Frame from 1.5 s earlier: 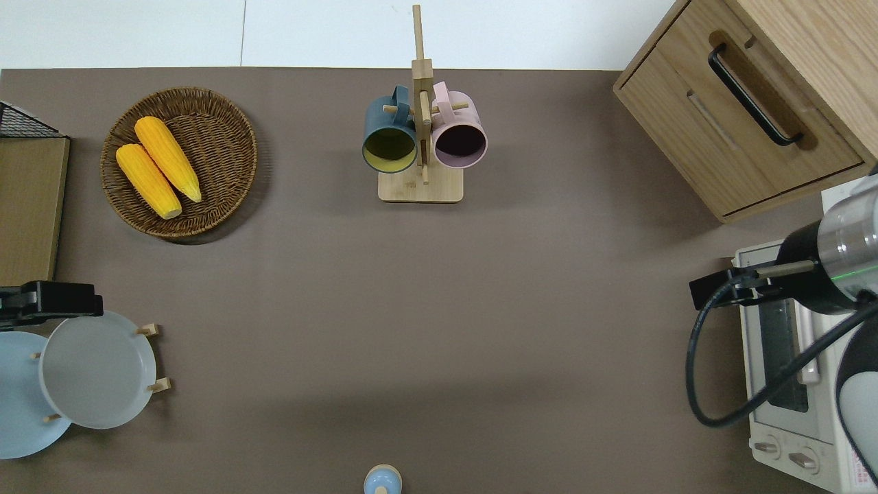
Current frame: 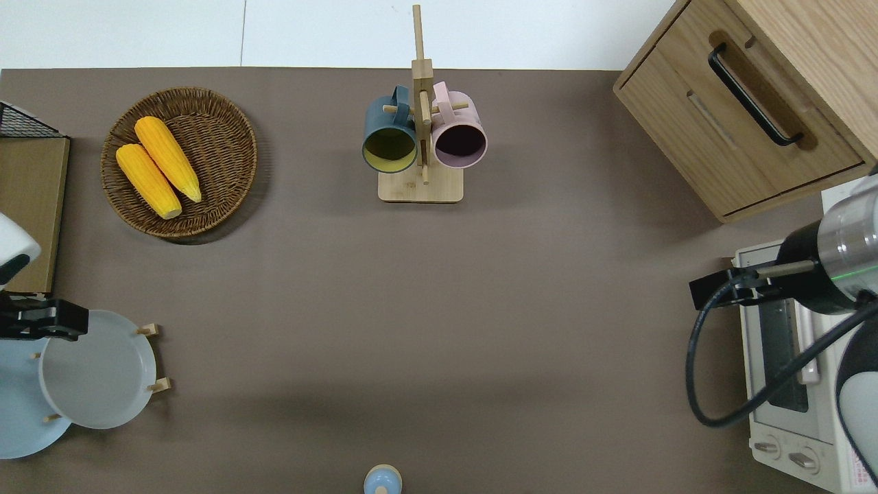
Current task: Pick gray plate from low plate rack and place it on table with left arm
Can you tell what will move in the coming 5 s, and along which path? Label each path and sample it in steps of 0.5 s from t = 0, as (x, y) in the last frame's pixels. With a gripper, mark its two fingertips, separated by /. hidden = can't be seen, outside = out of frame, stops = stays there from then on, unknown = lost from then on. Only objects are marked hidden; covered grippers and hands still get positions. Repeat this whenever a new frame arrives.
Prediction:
gray plate: (97, 369) (97, 369) (97, 369) (97, 369) (95, 369) (77, 371) (85, 370) (157, 363) (229, 355) (269, 352) (272, 353)
left gripper: (85, 322)/(77, 336) (84, 343)/(70, 359) (81, 342)/(62, 362) (76, 342)/(63, 356) (72, 342)/(63, 351) (50, 342)/(44, 350) (52, 342)/(48, 349) (120, 341)/(117, 349) (189, 341)/(186, 349) (212, 334)/(210, 342) (185, 321)/(183, 328)

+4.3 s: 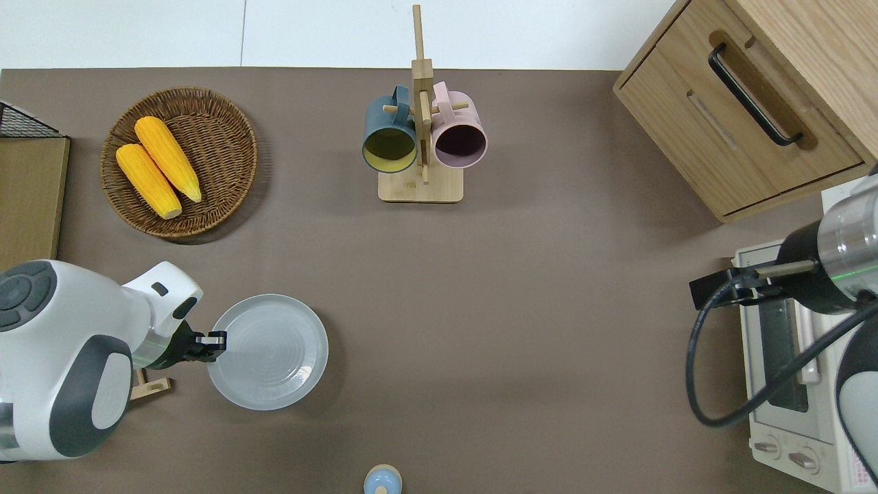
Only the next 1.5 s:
left gripper: (225, 340)/(222, 349) (198, 327)/(196, 335) (170, 314)/(169, 321) (148, 303)/(148, 310)

